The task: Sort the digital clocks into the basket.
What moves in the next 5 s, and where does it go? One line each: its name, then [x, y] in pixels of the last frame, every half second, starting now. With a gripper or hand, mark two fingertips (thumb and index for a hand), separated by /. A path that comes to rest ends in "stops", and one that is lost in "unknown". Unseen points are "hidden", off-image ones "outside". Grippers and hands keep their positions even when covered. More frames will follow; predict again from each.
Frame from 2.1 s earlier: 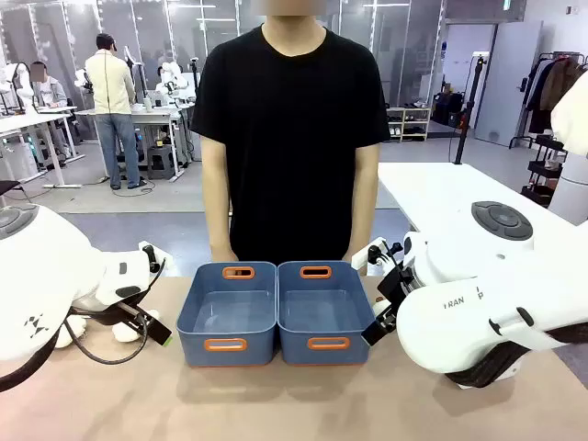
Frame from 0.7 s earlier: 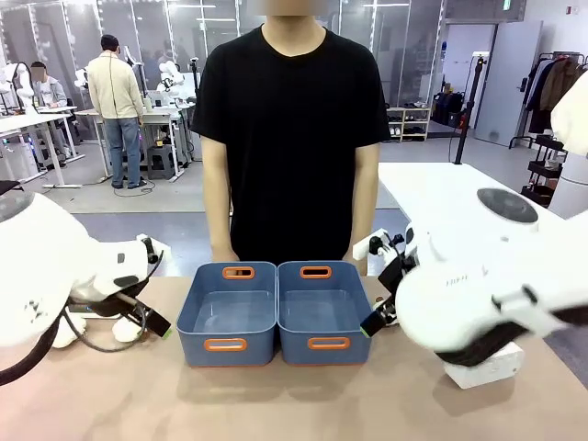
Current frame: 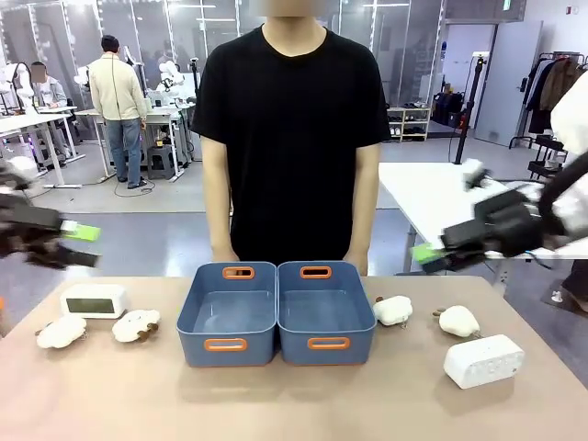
white plush toy: [393, 311] [393, 311] [393, 311] [393, 311] [390, 310] [311, 290] [247, 281] [243, 312] stops
left gripper: [96, 261]/[99, 234] outside outside outside outside outside outside outside outside [24, 253]/[20, 238] [37, 264]/[37, 248]
hand on the left: [236, 275]/[228, 287] [239, 274]/[231, 286] [241, 273]/[232, 285] [248, 273]/[240, 285] [260, 272]/[252, 284] [255, 269]/[248, 281] [247, 266]/[240, 277] [228, 263]/[221, 274] [223, 276]/[216, 287] [223, 280]/[216, 291] [213, 281]/[204, 292]
hand on the right: [345, 273]/[355, 285] [347, 272]/[356, 284] [351, 266]/[359, 278] [387, 269]/[401, 280] [383, 316]/[401, 323] [298, 293]/[311, 304] [228, 283]/[237, 298] [222, 301]/[232, 311] [252, 225]/[253, 232] [326, 240]/[328, 247] [356, 252]/[360, 259]

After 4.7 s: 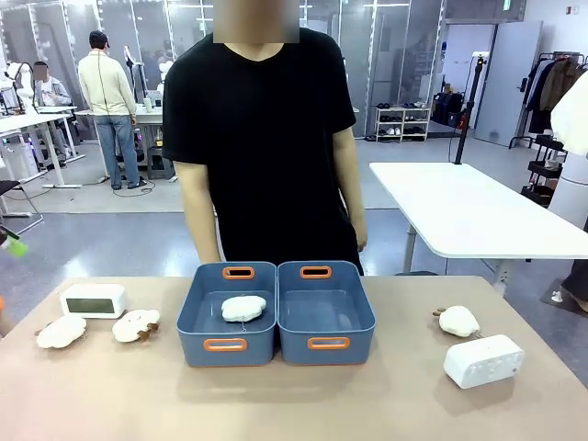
white digital clock: [94, 301] [94, 301] [94, 301] [94, 301] [62, 308] [39, 311] [34, 311] stops
white plush toy: [136, 326] [136, 326] [136, 326] [136, 326] [138, 324] [168, 290] [222, 269] [242, 312] [243, 316] stops
left gripper: [24, 253]/[20, 238] [47, 272]/[48, 255] [69, 292]/[76, 272] [92, 311]/[104, 289] [46, 277]/[56, 263] [19, 256]/[28, 248] outside outside outside [22, 302]/[26, 287] [16, 309]/[23, 290]
hand on the left: [223, 281]/[216, 293] [206, 281]/[195, 292] [188, 281]/[175, 291] [171, 280]/[154, 289] [159, 303]/[146, 318] [180, 283]/[166, 304] [234, 257]/[219, 282] [254, 288]/[244, 311] [254, 274]/[246, 289] [254, 259]/[247, 266] [238, 271]/[231, 282]
hand on the right: [356, 246]/[358, 253] [357, 255]/[361, 263] [358, 265]/[364, 274] [359, 274]/[367, 285] [344, 269]/[353, 281] [338, 266]/[346, 279] [346, 266]/[354, 279] [354, 267]/[362, 279] [355, 268]/[364, 279] [357, 269]/[367, 280] [350, 262]/[358, 276]

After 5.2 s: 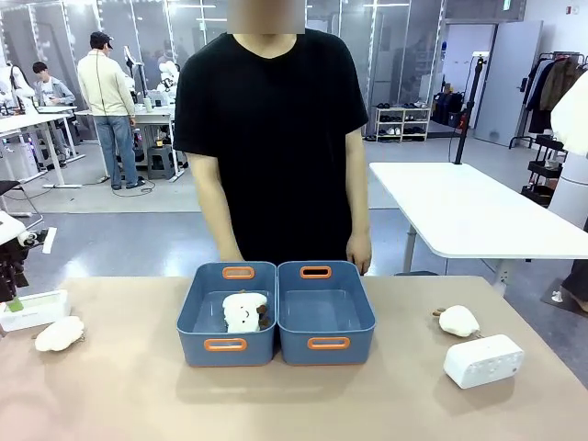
white digital clock: [34, 311] [34, 311] [34, 311] [32, 308] [25, 293] [21, 252] [67, 241] [145, 212] [121, 202] hidden hidden
white plush toy: [458, 321] [458, 321] [458, 321] [458, 321] [458, 321] [451, 316] [396, 287] [268, 252] [227, 293] [221, 313] [221, 313]
left gripper: [16, 311]/[23, 290] [22, 317]/[30, 295] [30, 321]/[38, 298] [32, 325]/[38, 299] [24, 310]/[29, 285] [19, 269]/[27, 240] [74, 257]/[85, 221] [151, 229]/[155, 192] [130, 220]/[130, 186] outside outside
hand on the left: [243, 275]/[236, 286] [226, 277]/[219, 289] [255, 272]/[246, 284] [275, 265]/[267, 277] [265, 265]/[257, 277] [237, 260]/[230, 273] [226, 257]/[219, 267] [220, 258]/[211, 267] [222, 257]/[213, 266] [242, 259]/[235, 269] [259, 262]/[251, 275]
hand on the right: [348, 259]/[356, 274] [345, 261]/[355, 277] [358, 267]/[366, 279] [380, 272]/[389, 281] [400, 266]/[412, 273] [431, 298]/[462, 308] [386, 284]/[406, 298] [264, 252]/[274, 273] [230, 272]/[244, 288] [313, 256]/[323, 269] [412, 256]/[419, 261]

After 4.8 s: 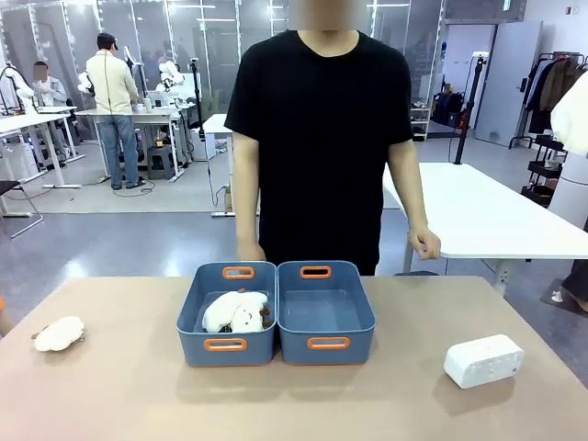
white digital clock: hidden hidden hidden [237, 231] [269, 228] [322, 273] [329, 296] [326, 308] stops
white plush toy: [59, 333] [59, 333] [59, 333] [59, 333] [59, 333] [59, 333] [59, 333] [62, 332] [77, 327] [92, 322] [159, 278]
left gripper: outside outside outside [242, 253]/[249, 217] [273, 251]/[279, 215] [327, 294]/[330, 263] [337, 302]/[338, 283] [336, 298]/[335, 289] [333, 293]/[333, 284] [330, 287]/[331, 280] [329, 287]/[331, 281]
hand on the left: [264, 261]/[256, 274] [252, 264]/[244, 276] [239, 266]/[231, 278] [230, 268]/[221, 280] [252, 268]/[244, 279] [271, 267]/[262, 279] [255, 267]/[247, 279] [228, 271]/[219, 282] [183, 289]/[169, 298] [138, 307]/[119, 313] [176, 272]/[156, 282]
hand on the right: [421, 255]/[428, 258] [400, 259]/[406, 264] [379, 264]/[384, 270] [359, 267]/[364, 275] [367, 271]/[375, 279] [367, 272]/[376, 282] [353, 271]/[363, 282] [339, 270]/[349, 282] [334, 267]/[343, 279] stops

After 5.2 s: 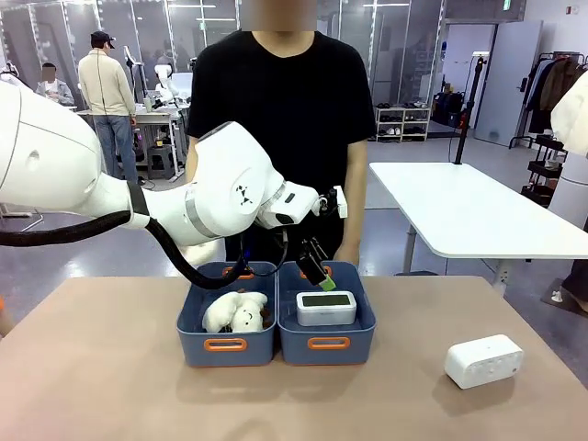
white plush toy: [199, 250] [247, 292] [250, 287] [253, 281] stops
left gripper: [330, 289]/[332, 282] [326, 267]/[329, 262] [326, 264]/[328, 259] [325, 261]/[328, 256] [322, 271]/[326, 266] [209, 214]/[215, 188] outside outside outside outside outside
right gripper: outside outside outside outside outside outside outside outside outside [531, 301]/[531, 283] [523, 309]/[506, 278]
hand on the left: [214, 243]/[194, 257] [253, 288]/[231, 297] [255, 276]/[240, 287] [257, 265]/[249, 277] [247, 267]/[239, 279] [235, 275]/[228, 287] [249, 268]/[241, 280] [262, 261]/[254, 273] [264, 258]/[256, 270] [256, 258]/[248, 271] [242, 261]/[233, 274]
hand on the right: [335, 265]/[345, 277] [356, 267]/[365, 278] [357, 268]/[366, 279] [358, 269]/[367, 279] [351, 259]/[358, 272] [353, 261]/[360, 273] [357, 266]/[366, 277] [362, 271]/[371, 281] [361, 272]/[370, 283] [354, 271]/[364, 282] [340, 268]/[349, 280]

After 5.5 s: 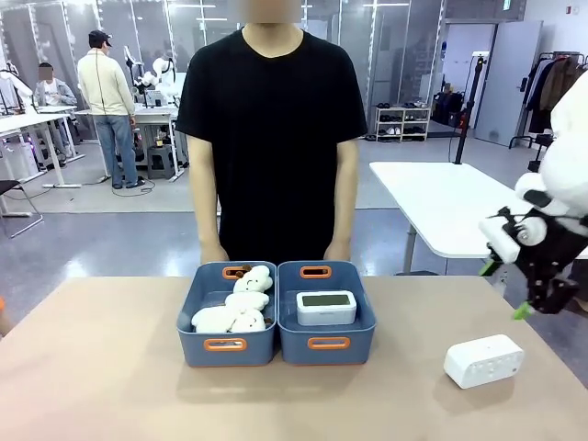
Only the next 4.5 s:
white digital clock: [484, 361] [484, 361] [484, 361] [484, 361] [481, 339] [470, 287] [430, 260] [370, 280] [321, 300] [316, 322]
right gripper: [515, 317]/[481, 274] [485, 356]/[454, 313] [485, 370]/[452, 330] [490, 386]/[459, 346] [484, 362]/[465, 331] [470, 309]/[456, 279] [426, 281]/[419, 251] [366, 300]/[363, 272] [319, 317]/[319, 288] [325, 321]/[322, 293]

